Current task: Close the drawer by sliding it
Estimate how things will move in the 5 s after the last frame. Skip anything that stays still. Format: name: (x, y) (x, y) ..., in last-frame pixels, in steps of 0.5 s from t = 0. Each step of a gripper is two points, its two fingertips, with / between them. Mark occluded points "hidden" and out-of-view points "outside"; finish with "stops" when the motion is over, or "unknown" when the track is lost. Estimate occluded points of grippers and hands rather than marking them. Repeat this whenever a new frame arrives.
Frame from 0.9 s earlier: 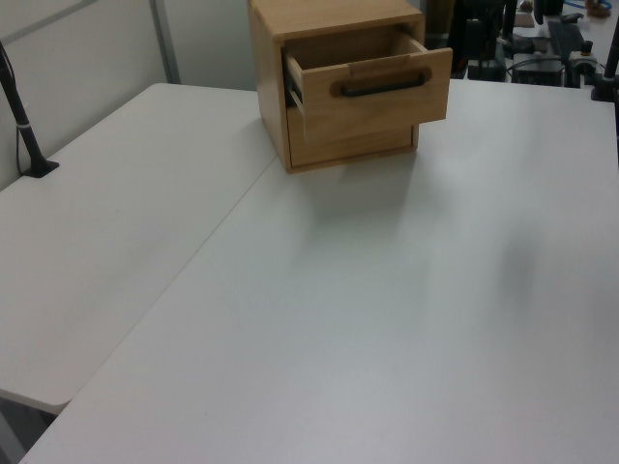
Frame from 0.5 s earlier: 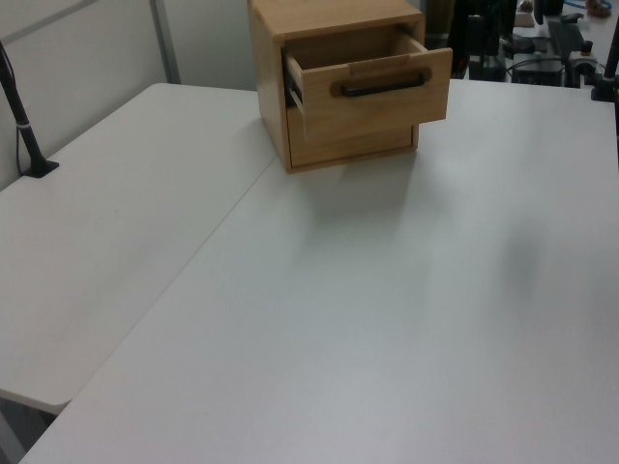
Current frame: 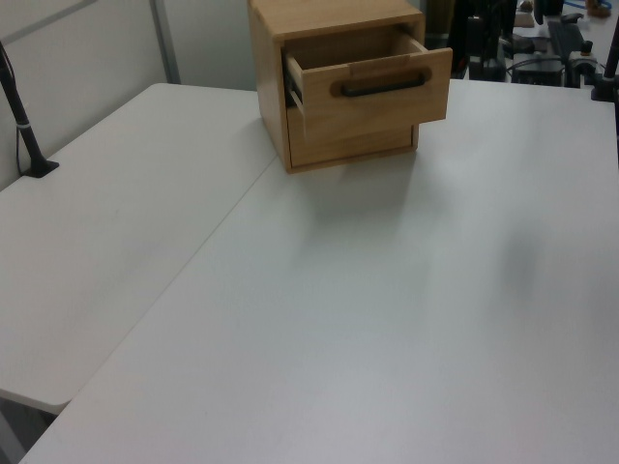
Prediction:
wooden drawer with black handle: (366, 79) (366, 79) (366, 79) (366, 79) (366, 79) (365, 79) (360, 73) (349, 62) (343, 56) stops
gripper: (490, 59)/(476, 75) (480, 80)/(479, 81) (460, 93)/(460, 94) (420, 117)/(420, 117) (397, 116)/(397, 116) (383, 114)/(383, 114) (381, 103)/(381, 103) (379, 81)/(379, 81) (375, 72)/(374, 72) (373, 71)/(373, 71) (360, 101)/(360, 101)

